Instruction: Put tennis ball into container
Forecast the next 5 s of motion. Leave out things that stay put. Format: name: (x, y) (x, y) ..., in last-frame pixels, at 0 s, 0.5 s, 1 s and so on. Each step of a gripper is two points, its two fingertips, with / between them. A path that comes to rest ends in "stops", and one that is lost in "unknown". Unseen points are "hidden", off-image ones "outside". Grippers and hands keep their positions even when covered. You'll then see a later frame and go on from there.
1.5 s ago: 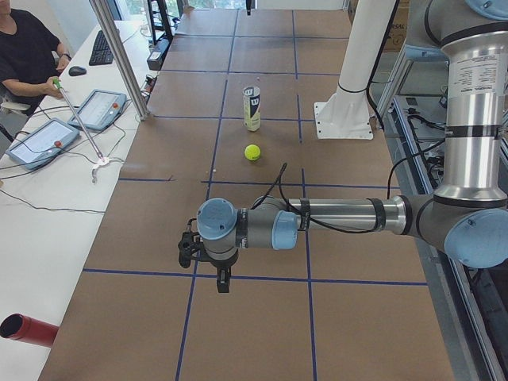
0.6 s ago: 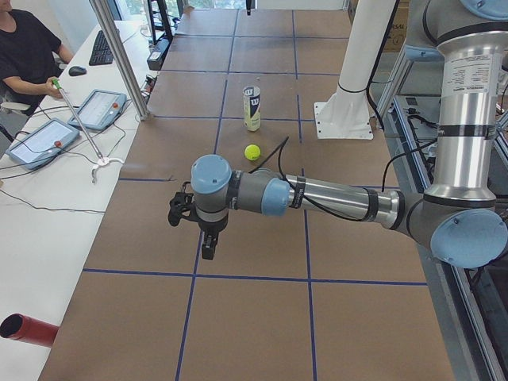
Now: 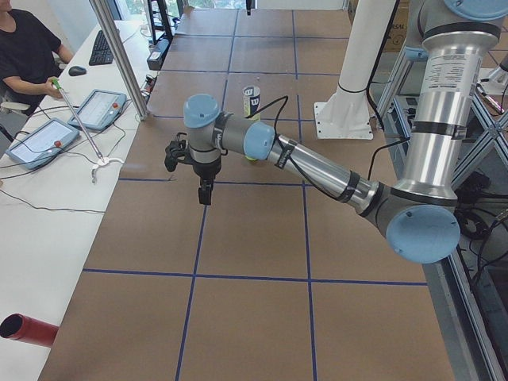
yellow tennis ball: (252, 152) (252, 152) (252, 152) (252, 152) (252, 152) (252, 152) (252, 152) (252, 152) (252, 147) (248, 125) (246, 105)
left gripper: (205, 204)/(206, 199) (212, 189)/(213, 184) (219, 174)/(220, 169) (226, 162)/(227, 157) (236, 160)/(237, 154) (247, 157)/(247, 150) (250, 157)/(250, 150) (251, 159)/(251, 150) (251, 154)/(251, 145) (247, 131)/(248, 123) (246, 111)/(246, 103)

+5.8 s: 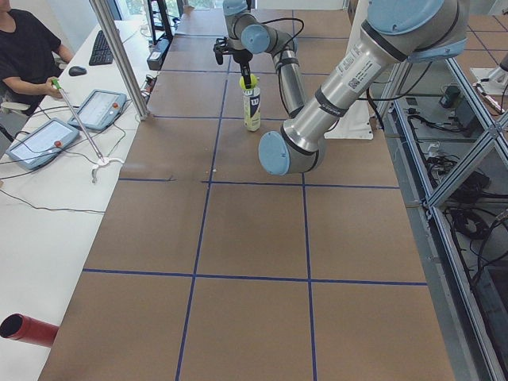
yellow tennis ball: (248, 82) (250, 86) (251, 90) (252, 94) stops
left gripper: (248, 87)/(248, 80) (249, 88)/(250, 82) (251, 90)/(251, 84) (252, 90)/(252, 86) (248, 94)/(248, 90) (220, 125)/(222, 121) (208, 185)/(212, 182) (202, 256)/(207, 252) (216, 286)/(220, 282) (227, 298)/(230, 292) (227, 298)/(228, 291)

